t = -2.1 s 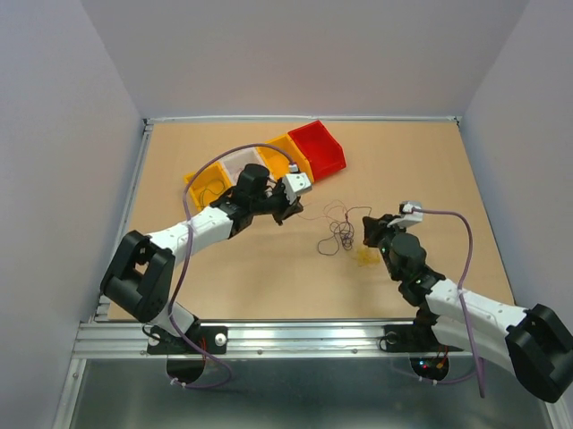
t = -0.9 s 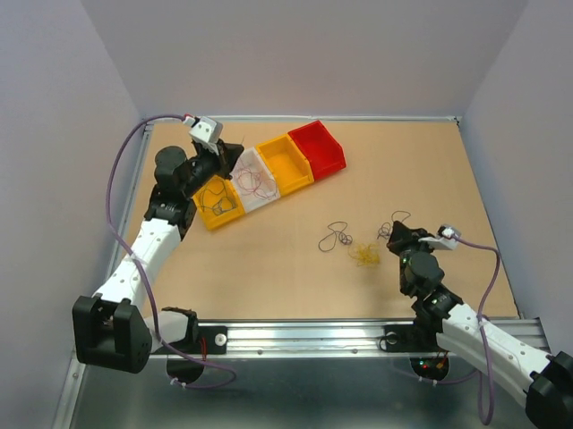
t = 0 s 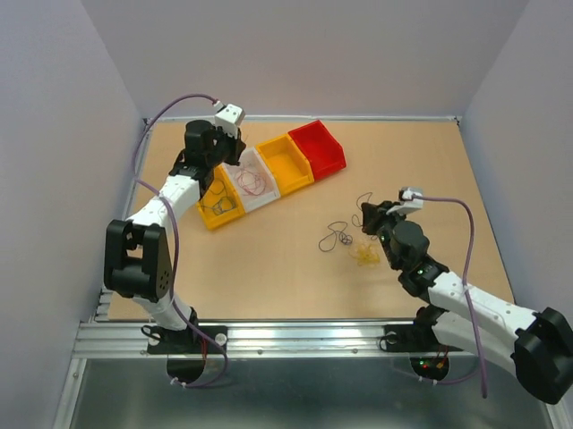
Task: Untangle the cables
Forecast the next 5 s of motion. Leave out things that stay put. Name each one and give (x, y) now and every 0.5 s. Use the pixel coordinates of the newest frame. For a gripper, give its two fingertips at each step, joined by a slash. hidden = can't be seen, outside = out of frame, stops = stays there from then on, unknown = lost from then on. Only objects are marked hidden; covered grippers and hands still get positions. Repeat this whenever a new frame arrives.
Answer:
thin dark cable: (362, 211) (307, 183) (295, 160) (288, 161) (286, 168) stops
thin dark cable: (336, 237) (336, 237) (336, 237) (336, 237) (336, 237) (336, 237) (333, 235) (315, 218) (292, 177) (289, 165) (287, 167)
robot's left gripper: (245, 146)/(245, 146) (248, 181)/(248, 181) (241, 161)/(251, 167) (227, 157)/(250, 170) (212, 149)/(241, 164) (240, 181)/(260, 197) (239, 183)/(259, 202) (237, 180)/(257, 200) (236, 179)/(257, 199) (233, 180)/(254, 199) (231, 179)/(253, 199)
robot's right gripper: (363, 202)/(363, 202) (324, 150)/(324, 150) (296, 129)/(296, 129) (286, 130)/(286, 130) (276, 147)/(299, 142) (316, 216)/(343, 211) (320, 244)/(347, 239) (323, 229)/(323, 229) (281, 164)/(281, 164) (281, 149)/(288, 148) (281, 156)/(306, 151)

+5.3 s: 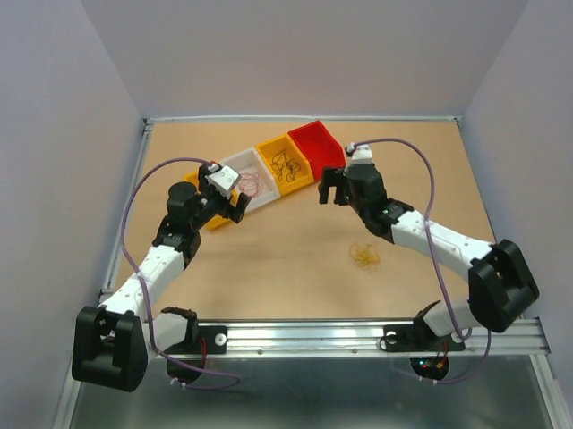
thin yellow cable: (365, 256) (365, 256) (361, 261) (358, 266) (358, 265) stops
thin yellow cable: (365, 256) (365, 256) (361, 261) (358, 266) (358, 265) stops
robot's left gripper: (226, 178)/(250, 197) (243, 191)/(261, 213) (248, 194)/(264, 216) (277, 199)/(290, 224) (329, 222)/(335, 249) (350, 232)/(353, 260) (352, 258)/(352, 258) (344, 220)/(346, 243) (357, 252)/(354, 275) (350, 250)/(350, 250) (354, 245)/(353, 267)
robot's right gripper: (320, 186)/(348, 183) (351, 227)/(376, 231) (354, 246)/(354, 246) (325, 220)/(345, 215) (374, 208)/(395, 217) (388, 210)/(407, 221) (390, 213)/(409, 224) (383, 216)/(404, 226) (402, 213)/(419, 225) (397, 213)/(415, 225) (392, 214)/(411, 224)

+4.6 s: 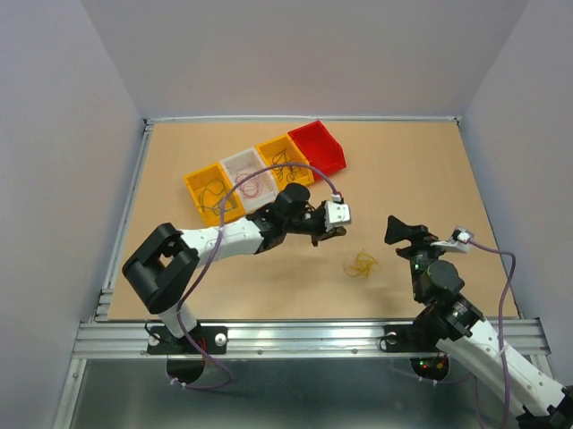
thin yellow cable: (363, 265) (363, 265) (362, 265) (360, 256) (356, 241) (354, 228) (355, 214) (345, 206) (378, 223) (379, 226) (375, 227)
thin yellow cable: (363, 265) (363, 265) (362, 264) (359, 253) (355, 235) (352, 224) (341, 206) (303, 193) (219, 183) (181, 175) (177, 177)
robot's left gripper: (347, 234)/(347, 234) (356, 251)/(354, 275) (363, 261)/(363, 264) (359, 264)/(359, 264) (350, 234)/(350, 234) (345, 229)/(345, 229) (325, 199)/(325, 199) (272, 182)/(272, 182) (210, 184)/(210, 184) (170, 177)/(170, 177) (167, 179)/(167, 179)
robot's right gripper: (391, 215)/(410, 226) (398, 213)/(416, 224) (399, 214)/(417, 224) (397, 214)/(415, 224) (360, 223)/(380, 222) (348, 228)/(349, 228) (370, 217)/(370, 217) (388, 215)/(388, 215) stops

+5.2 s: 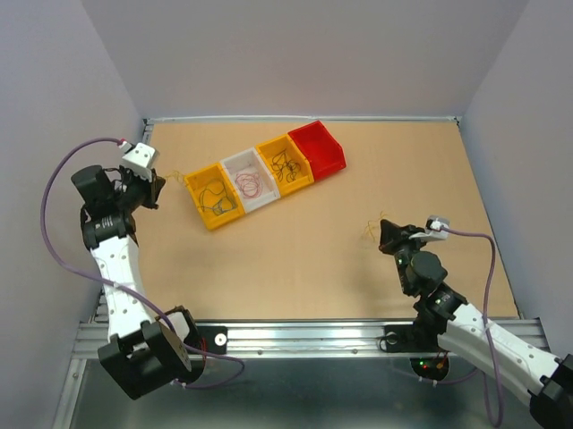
thin yellow cable: (373, 228) (363, 226) (339, 196) (317, 148) (322, 138) (313, 143) (306, 145) (315, 151) stops
thin yellow cable: (176, 178) (182, 183) (202, 193) (214, 198) (216, 198) (218, 198) (218, 198) (219, 198) (226, 202) (234, 206) (240, 208)
robot's left gripper: (165, 179)/(165, 179) (171, 187)/(171, 187) (196, 195)/(196, 195) (203, 201)/(203, 201) (214, 202)/(214, 202) (214, 199)/(214, 199) (215, 200)/(215, 200) (215, 200)/(215, 200) (224, 202)/(224, 202) (230, 206)/(230, 206) (234, 211)/(234, 211)
robot's right gripper: (383, 219)/(383, 219) (381, 217)/(381, 217) (342, 179)/(342, 179) (320, 130)/(320, 130) (318, 122)/(318, 122) (309, 134)/(309, 134) (296, 143)/(296, 143) (304, 137)/(316, 137) (296, 157)/(318, 150) (269, 229)/(275, 206) (244, 227)/(249, 206)

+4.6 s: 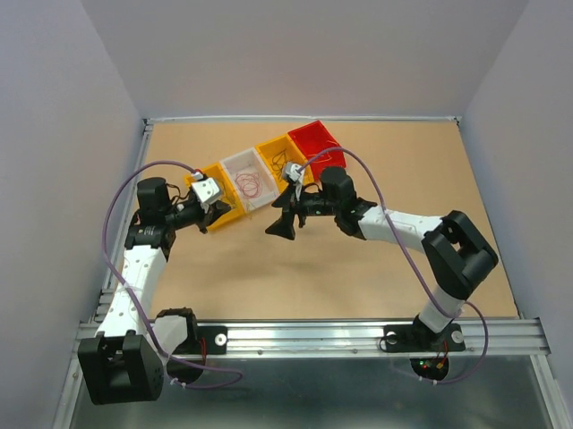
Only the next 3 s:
thin yellow cable: (235, 206) (241, 208) (282, 189) (314, 148) (313, 146) (314, 151) (313, 152)
robot's left gripper: (231, 207)/(231, 207) (235, 212)/(235, 212) (220, 195)/(236, 217) (215, 192)/(233, 214) (215, 192)/(233, 214) (210, 190)/(229, 211) (203, 185)/(226, 206)
robot's right gripper: (265, 230)/(270, 206) (243, 225)/(248, 207) (274, 181)/(274, 181) (319, 140)/(319, 140) (316, 151)/(324, 150) (323, 138)/(350, 134) (359, 206)/(384, 201)

